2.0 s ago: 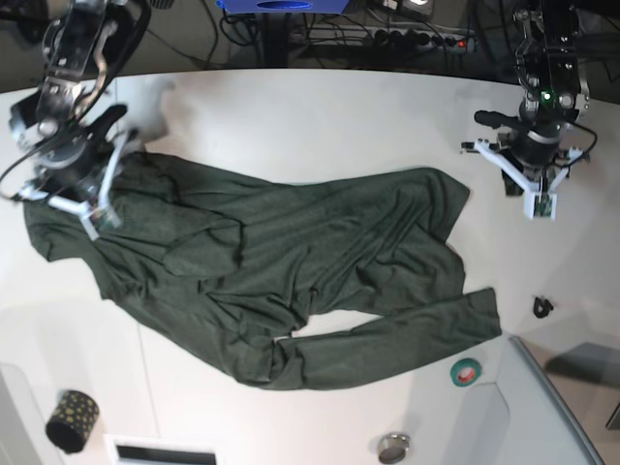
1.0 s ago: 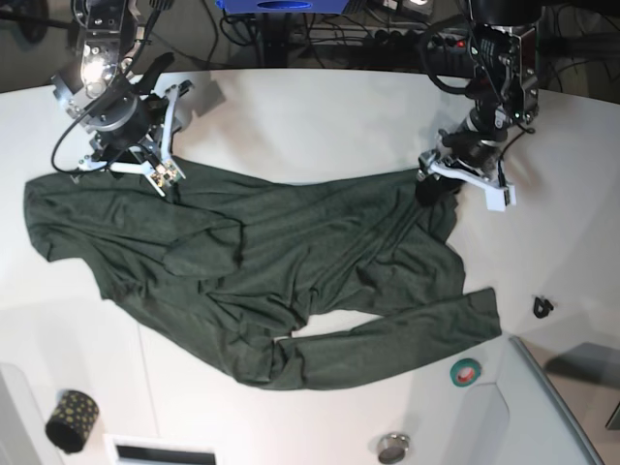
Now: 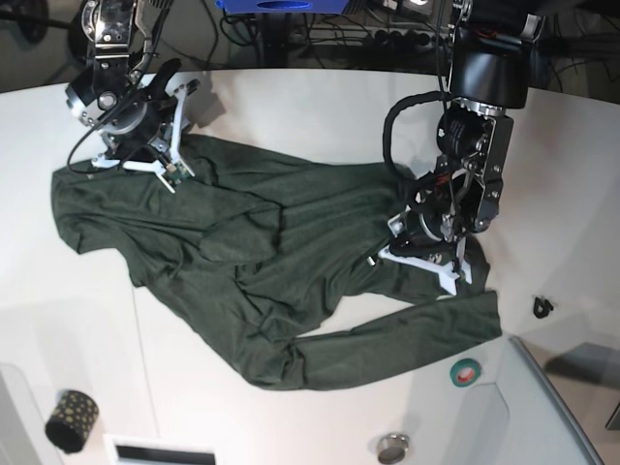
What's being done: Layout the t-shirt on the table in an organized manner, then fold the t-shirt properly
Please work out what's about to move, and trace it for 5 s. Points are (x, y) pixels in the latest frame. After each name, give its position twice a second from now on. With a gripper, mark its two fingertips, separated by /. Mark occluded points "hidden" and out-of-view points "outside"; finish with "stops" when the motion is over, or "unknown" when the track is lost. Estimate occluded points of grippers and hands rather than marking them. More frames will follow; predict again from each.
dark green long-sleeve t-shirt: (277, 254) (272, 257) (267, 260) stops
robot's left gripper: (398, 243)/(397, 244) (361, 286)/(361, 287) (336, 332)/(336, 332) (345, 362)/(345, 363) (366, 346)/(344, 363) (389, 249)/(367, 263) (390, 196)/(368, 209) (383, 215)/(383, 215) (395, 208)/(379, 216) (382, 210)/(360, 222) (385, 201)/(351, 220)

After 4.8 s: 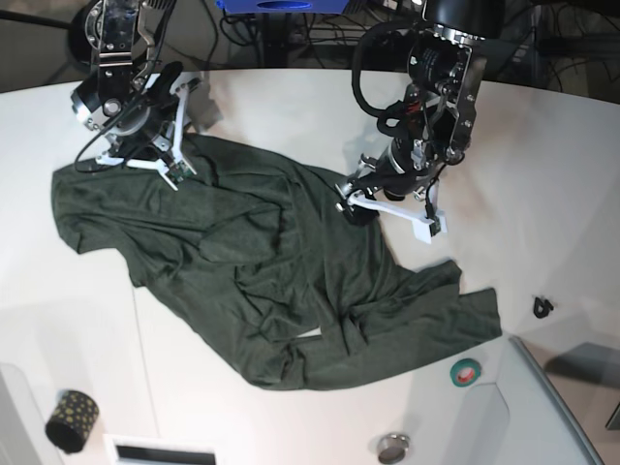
dark green long-sleeve t-shirt: (265, 262) (268, 261) (280, 258) (281, 256) (260, 264) (254, 268) stops
robot's left gripper: (384, 197)/(351, 215) (367, 208)/(366, 208) (397, 211)/(396, 211) (392, 156)/(391, 157) (368, 220)/(367, 221) (329, 286)/(328, 286) (337, 288)/(284, 305) (358, 243)/(321, 250) (370, 264)/(330, 262) (372, 251)/(335, 247) (379, 242)/(343, 238)
robot's right gripper: (187, 145)/(170, 158) (187, 145)/(170, 158) (196, 191)/(179, 204) (220, 189)/(204, 201) (172, 190)/(156, 202) (186, 190)/(170, 204) (186, 182)/(170, 196) (188, 182)/(172, 196) (190, 170)/(175, 183) stops

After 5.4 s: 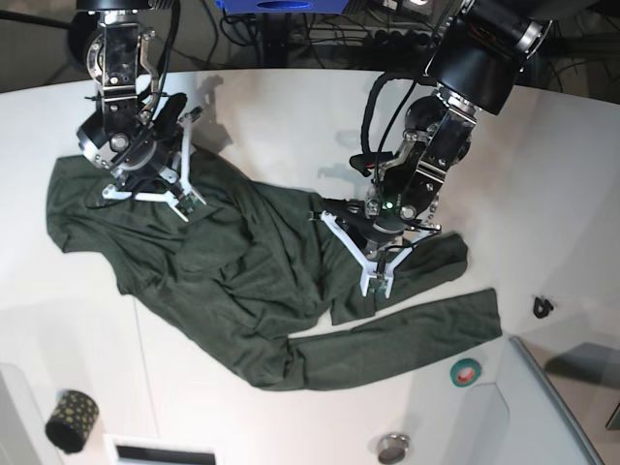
dark green long-sleeve t-shirt: (254, 268) (256, 267) (270, 249) (281, 235) (289, 227) (297, 219) (299, 219) (286, 224) (276, 227) stops
robot's left gripper: (362, 241)/(360, 240) (371, 233)/(369, 232) (448, 142)/(447, 141) (486, 128)/(485, 127) (525, 126)/(523, 125) (505, 102)/(504, 101) (499, 100)/(498, 99) (509, 95)/(504, 92) (521, 120)/(462, 90) (491, 157)/(453, 153) (500, 168)/(462, 178)
robot's right gripper: (190, 173)/(174, 187) (190, 171)/(174, 185) (187, 174)/(172, 187) (150, 175)/(133, 186) (113, 186)/(95, 190) (103, 196)/(84, 201) (176, 203)/(158, 213) (116, 222)/(98, 226) (109, 224)/(91, 228) (130, 212)/(112, 219) (127, 204)/(109, 211)

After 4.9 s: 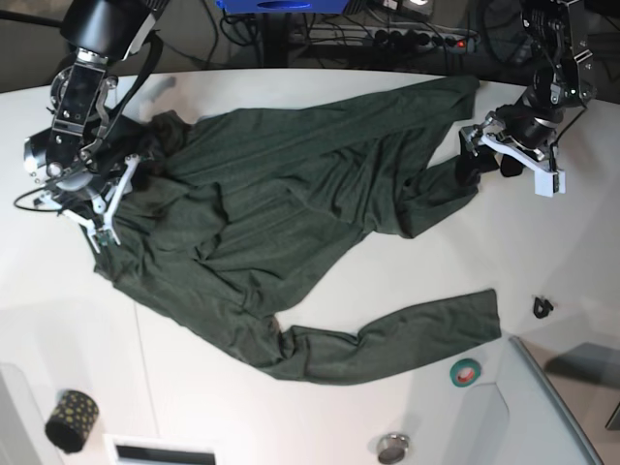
dark green long-sleeve t-shirt: (275, 225) (275, 225) (280, 227) (288, 229) (294, 235) (298, 239) (298, 239) (296, 239) (296, 239) (291, 242) (275, 248)
robot's left gripper: (501, 171)/(462, 179) (490, 193)/(460, 206) (490, 233)/(489, 233) (492, 339)/(491, 339) (508, 389)/(506, 389) (510, 353)/(509, 353) (514, 371)/(473, 368) (508, 325)/(447, 315) (466, 223)/(408, 215) (466, 178)/(409, 164) (467, 171)/(410, 159)
robot's right gripper: (127, 204)/(109, 211) (127, 204)/(109, 211) (127, 204)/(109, 211) (127, 198)/(109, 204) (127, 197)/(109, 204) (154, 197)/(136, 206) (162, 183)/(144, 193) (156, 194)/(138, 203) (163, 232)/(144, 239) (142, 263)/(135, 265) (91, 279)/(84, 280)

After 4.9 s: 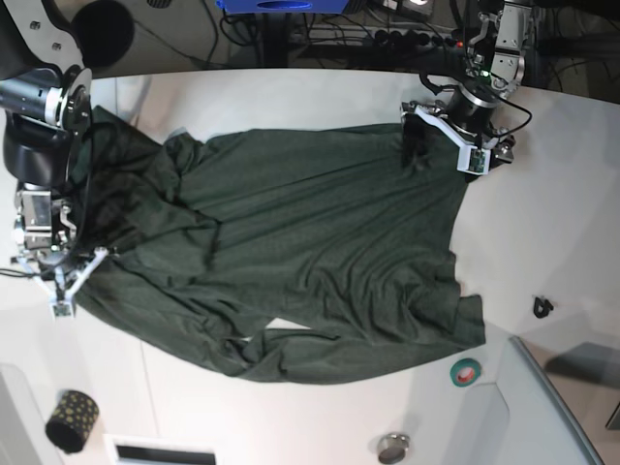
dark green long-sleeve t-shirt: (275, 248) (275, 247) (272, 246) (269, 237) (269, 231) (273, 231) (276, 231) (276, 231) (270, 231) stops
robot's left gripper: (467, 170)/(411, 158) (490, 204)/(430, 196) (459, 211)/(403, 206) (474, 203)/(418, 195) (518, 213)/(460, 209) (463, 220)/(406, 214) (483, 257)/(428, 250) (520, 259)/(463, 260) (524, 149)/(468, 147) (463, 133)/(408, 128) (482, 118)/(482, 118)
robot's right gripper: (83, 280)/(76, 281) (103, 263)/(95, 266) (103, 175)/(95, 176) (64, 147)/(57, 148) (32, 174)/(24, 175) (96, 179)/(88, 181) (81, 206)/(73, 207) (104, 229)/(88, 236) (183, 152)/(150, 169) (167, 152)/(134, 163) (174, 134)/(148, 147)

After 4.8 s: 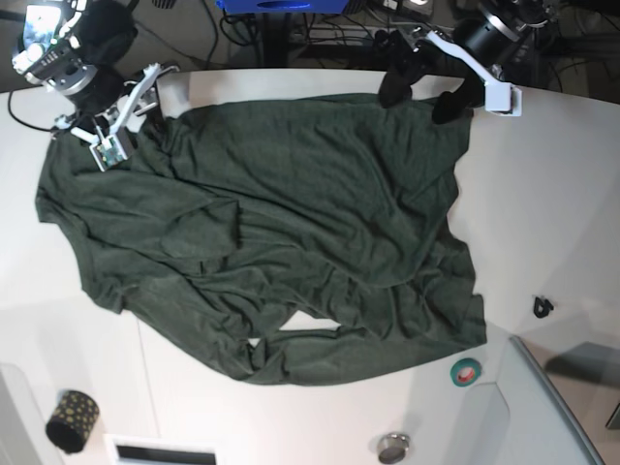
robot's left gripper: (436, 117)/(392, 105) (482, 102)/(482, 102) (532, 99)/(500, 106) (484, 153)/(452, 122) (466, 148)/(451, 122) (457, 136)/(441, 97) (443, 141)/(430, 102) (437, 123)/(431, 106) (443, 116)/(443, 115) (450, 159)/(450, 158) (460, 107)/(460, 105)
robot's right gripper: (174, 136)/(149, 148) (173, 125)/(149, 136) (168, 119)/(144, 130) (169, 119)/(145, 130) (169, 119)/(145, 130) (170, 123)/(146, 134) (177, 126)/(153, 137) (179, 132)/(154, 142) (179, 131)/(155, 141) (178, 152)/(154, 163) (184, 154)/(163, 162)

